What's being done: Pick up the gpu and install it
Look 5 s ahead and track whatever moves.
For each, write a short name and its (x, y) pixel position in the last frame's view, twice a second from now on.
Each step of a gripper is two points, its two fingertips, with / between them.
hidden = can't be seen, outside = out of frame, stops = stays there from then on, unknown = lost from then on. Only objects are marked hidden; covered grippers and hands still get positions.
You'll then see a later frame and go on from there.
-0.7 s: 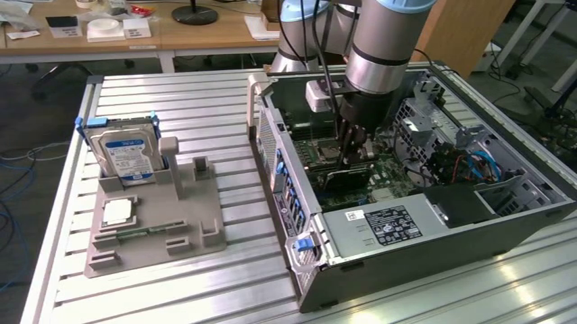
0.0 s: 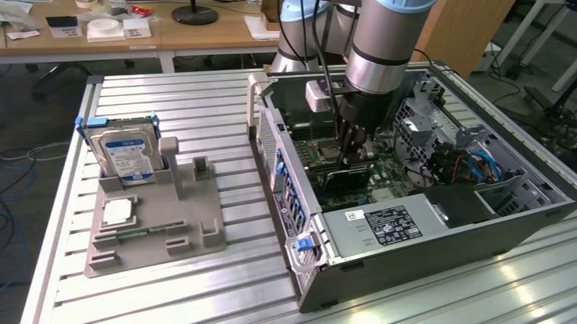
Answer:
black robot gripper: (344, 167)/(343, 162) (340, 167)/(338, 163) (335, 168)/(334, 163) (331, 168)/(329, 164) (326, 169)/(325, 164) (322, 170)/(320, 165) (320, 171)/(318, 167) (319, 171)/(317, 167) stops

